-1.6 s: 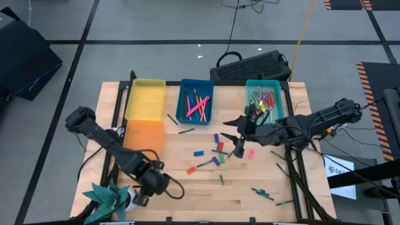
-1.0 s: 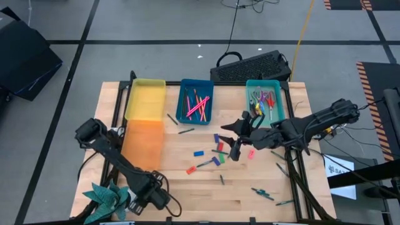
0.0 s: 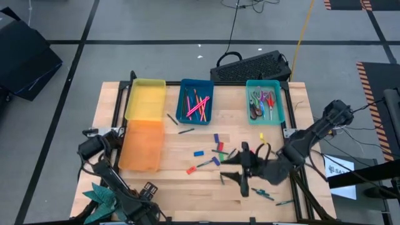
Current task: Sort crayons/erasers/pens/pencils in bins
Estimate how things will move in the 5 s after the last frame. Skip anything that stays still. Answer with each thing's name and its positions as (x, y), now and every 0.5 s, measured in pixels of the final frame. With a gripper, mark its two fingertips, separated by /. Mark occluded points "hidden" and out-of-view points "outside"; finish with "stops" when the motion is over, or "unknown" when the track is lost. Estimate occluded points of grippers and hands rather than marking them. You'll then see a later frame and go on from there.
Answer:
dark green crayon: hidden hidden hidden hidden (136, 153) (141, 152) (146, 152) (149, 155) stops
dark green crayon: (204, 164) (204, 164) (204, 164) (204, 164) (204, 164) (204, 164) (204, 164) (204, 164) (199, 161) (195, 159) (197, 159)
robot's left gripper: (143, 198)/(138, 205) (143, 200)/(142, 201) (147, 198)/(146, 199) (157, 173)/(156, 175) (147, 143)/(147, 144) (150, 145)/(151, 147) (159, 144)/(162, 151) (161, 135)/(163, 140) (167, 139)/(170, 144) (182, 159)/(186, 163) (194, 164)/(198, 166)
robot's right gripper: (220, 173)/(221, 164) (220, 191)/(220, 181) (220, 191)/(220, 182) (216, 186)/(217, 177) (211, 189)/(212, 180) (204, 174)/(205, 167) (208, 164)/(207, 158) (211, 163)/(210, 160) (210, 162)/(209, 161) (201, 154)/(200, 153) (202, 157)/(202, 156)

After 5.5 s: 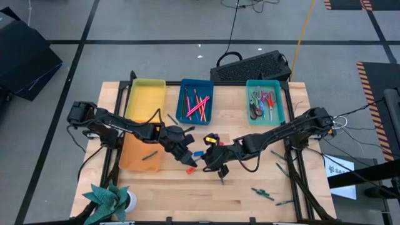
robot's left gripper: (196, 166)/(197, 166) (193, 162)/(193, 162) (149, 135)/(150, 136) (140, 143)/(142, 143) (142, 150)/(145, 151) (145, 148)/(148, 149) stops
robot's right gripper: (202, 159)/(201, 158) (202, 156)/(200, 149) (209, 142)/(210, 132) (209, 149)/(210, 139) (200, 155)/(200, 144) (180, 142)/(183, 133) (182, 134)/(186, 127) (184, 141)/(187, 133) (182, 136)/(185, 128) (176, 148)/(180, 141) (193, 126)/(200, 123)

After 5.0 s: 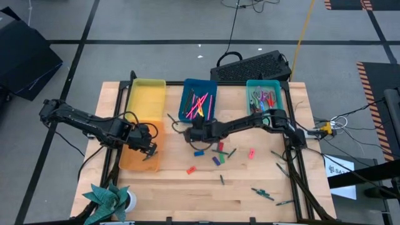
dark green crayon: (186, 131) hidden (186, 131) (186, 131) (186, 133) (186, 137) (186, 147) (189, 152) (192, 152) (178, 155) (143, 160)
dark green crayon: (173, 119) (168, 121) stops
dark blue bin of pencils: (198, 102) (189, 101) (188, 101) (188, 101) (186, 101) stops
robot's left gripper: (145, 148)/(148, 149) (145, 149)/(148, 150) (145, 149)/(148, 151) (146, 147)/(149, 149) (147, 148)/(150, 149) (151, 149)/(154, 150) (165, 149)/(166, 153) (186, 148)/(186, 158) (192, 151)/(192, 157) (186, 153)/(186, 154) (137, 149)/(137, 150)
robot's right gripper: (193, 126)/(200, 123) (181, 130)/(186, 125) (193, 130)/(199, 126) (187, 133)/(191, 126) (187, 137)/(189, 130) (190, 143)/(190, 141) (191, 152)/(191, 151) (197, 153)/(197, 152) (197, 152)/(197, 152) (196, 155)/(197, 150) (201, 138)/(203, 128)

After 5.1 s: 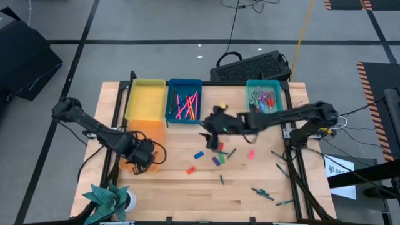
dark blue bin of pencils: (184, 101) (184, 101) (189, 105) (197, 108) (202, 107) (207, 103) stops
robot's left gripper: (140, 154)/(140, 156) (133, 151)/(135, 155) (138, 145)/(143, 154) (140, 140)/(146, 148) (141, 140)/(146, 148) (145, 140)/(150, 148) (150, 139)/(157, 146) (172, 127)/(178, 133) (171, 116)/(180, 119) (165, 116)/(174, 117) (164, 117)/(173, 117)
robot's right gripper: (199, 132)/(201, 122) (190, 126)/(192, 117) (203, 130)/(204, 122) (210, 132)/(211, 128) (211, 131)/(211, 131) (217, 125)/(217, 125) (216, 123)/(216, 119) (213, 111)/(216, 102) (217, 114)/(220, 106) (214, 123)/(218, 114) (214, 124)/(217, 116)

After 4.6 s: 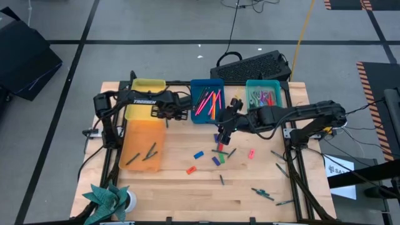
dark green crayon: (167, 121) (167, 121) (167, 121) (169, 120) (170, 119) (172, 119) (172, 119) (172, 119) (159, 123) (144, 128) hidden
robot's left gripper: (165, 116)/(174, 117) (164, 117)/(174, 117) (164, 121)/(173, 120) (167, 123)/(175, 123) (171, 119)/(176, 118) (171, 120)/(176, 118) (171, 124)/(175, 121) (173, 121)/(174, 121) (176, 119)/(176, 119) (146, 134)/(147, 134) (133, 150)/(134, 151)
robot's right gripper: (214, 123)/(218, 115) (214, 124)/(217, 116) (211, 121)/(214, 113) (210, 122)/(214, 114) (210, 122)/(214, 114) (210, 122)/(214, 114) (210, 124)/(213, 115) (210, 124)/(213, 116) (210, 124)/(213, 116) (213, 145)/(213, 136) (206, 186)/(204, 177)

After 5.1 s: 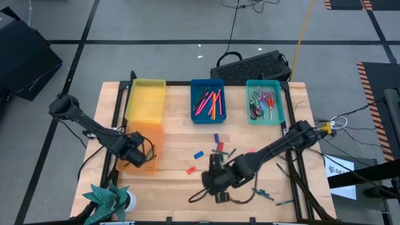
dark green crayon: (232, 153) hidden hidden hidden hidden (213, 142) (213, 142) (213, 142) hidden hidden hidden
robot's left gripper: (132, 149)/(133, 150) (130, 156)/(135, 163) (156, 146)/(160, 155) (180, 133)/(184, 140) (182, 139)/(187, 145) (211, 145)/(215, 148) (213, 146)/(215, 146) (212, 145)/(213, 145) (159, 138)/(160, 138) (142, 142)/(143, 143) (141, 148)/(142, 148)
robot's right gripper: (210, 184)/(209, 176) (231, 161)/(231, 154) (235, 153)/(231, 148) (235, 155)/(234, 154) (227, 146)/(226, 145) (214, 142)/(214, 142) (215, 141)/(215, 141) (214, 143)/(212, 140) (214, 144)/(212, 136) (224, 152)/(224, 145) (223, 155)/(223, 148)

